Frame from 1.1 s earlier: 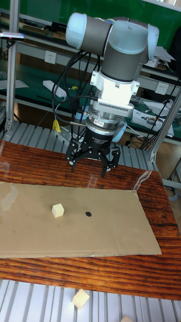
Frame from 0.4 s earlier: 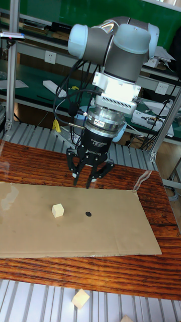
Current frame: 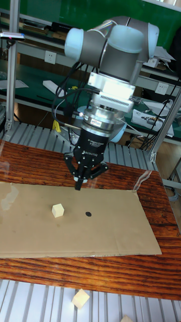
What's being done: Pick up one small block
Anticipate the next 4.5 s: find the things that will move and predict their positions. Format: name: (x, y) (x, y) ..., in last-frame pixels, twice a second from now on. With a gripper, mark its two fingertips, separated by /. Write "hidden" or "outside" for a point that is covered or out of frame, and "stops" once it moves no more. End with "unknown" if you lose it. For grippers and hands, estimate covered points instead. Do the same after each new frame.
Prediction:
small pale wooden cube: (58, 211) (58, 211) (58, 211) (58, 211) (58, 211) (58, 211) (58, 211) (58, 211) (58, 211) (68, 199)
black two-finger gripper: (76, 190)/(79, 190) (69, 181)/(72, 182) (65, 176)/(71, 176) (60, 185)/(76, 182) (51, 200)/(76, 193) (51, 208)/(73, 201) (49, 215)/(71, 207) (46, 221)/(67, 213) (51, 222)/(64, 217) (63, 209)/(73, 206)

